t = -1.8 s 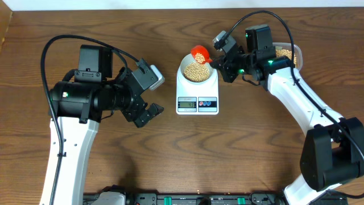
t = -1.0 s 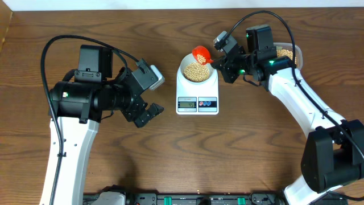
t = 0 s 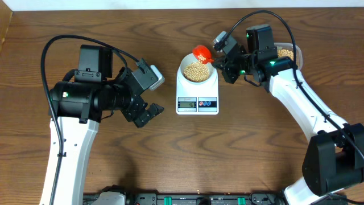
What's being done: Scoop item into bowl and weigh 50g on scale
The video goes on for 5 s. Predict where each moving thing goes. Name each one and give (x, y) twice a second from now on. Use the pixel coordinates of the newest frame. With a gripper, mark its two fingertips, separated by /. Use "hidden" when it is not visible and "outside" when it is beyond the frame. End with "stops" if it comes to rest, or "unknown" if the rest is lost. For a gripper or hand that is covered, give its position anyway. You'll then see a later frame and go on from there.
red measuring scoop: (210, 60) (210, 59) (211, 59) (211, 60) (211, 58) (244, 52) (285, 49) (283, 56) (281, 55) (277, 53) (272, 51)
robot's right gripper: (213, 64)/(213, 64) (215, 64)/(215, 64) (213, 62)/(213, 62) (214, 63)/(214, 63) (213, 62)/(213, 62) (253, 43)/(253, 43) (287, 58)/(287, 58) (281, 66)/(281, 66) (280, 65)/(280, 65) (287, 63)/(287, 63) (282, 58)/(282, 58)

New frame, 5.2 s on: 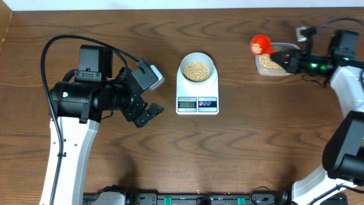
red measuring scoop: (271, 50) (216, 59) (211, 59) (211, 58) (210, 59) (208, 60) (208, 60) (208, 59) (208, 59) (223, 56) (246, 51)
robot's right gripper: (268, 56)/(268, 56) (219, 63)/(219, 63) (212, 64)/(212, 64) (214, 62)/(214, 62) (214, 62)/(214, 62) (212, 63)/(212, 63) (212, 63)/(212, 63) (212, 63)/(212, 63) (212, 62)/(212, 62) (214, 61)/(214, 61) (238, 52)/(238, 52)

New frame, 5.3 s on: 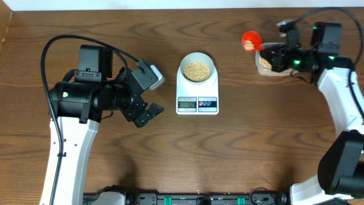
red measuring scoop: (259, 48) (284, 56) (291, 56) (305, 68) (318, 80) (332, 93) (301, 116) (286, 124) (282, 128) (285, 129) (285, 130)
robot's right gripper: (261, 53)/(261, 53) (283, 61)/(283, 61) (291, 63)/(291, 63) (294, 61)/(294, 61) (325, 64)/(325, 64) (330, 99)/(330, 99) (296, 122)/(296, 122) (284, 127)/(284, 127) (278, 131)/(279, 132) (276, 125)/(289, 138) (291, 109)/(309, 120)

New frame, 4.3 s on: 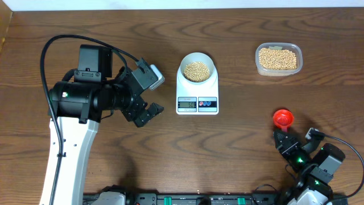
robot's right gripper: (276, 131)/(281, 137) (283, 119)/(299, 130) (300, 92)/(320, 98) (304, 84)/(321, 88) (281, 90)/(304, 92) (275, 102)/(303, 104) (273, 108)/(299, 110) (274, 113)/(302, 115) stops

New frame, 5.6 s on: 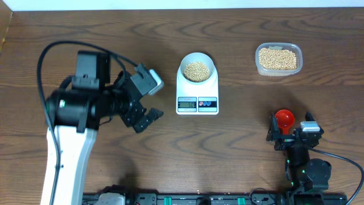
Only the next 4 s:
robot's left gripper: (144, 86)/(161, 113) (138, 95)/(163, 117) (113, 112)/(143, 119) (106, 119)/(135, 119) (104, 117)/(131, 115) stops

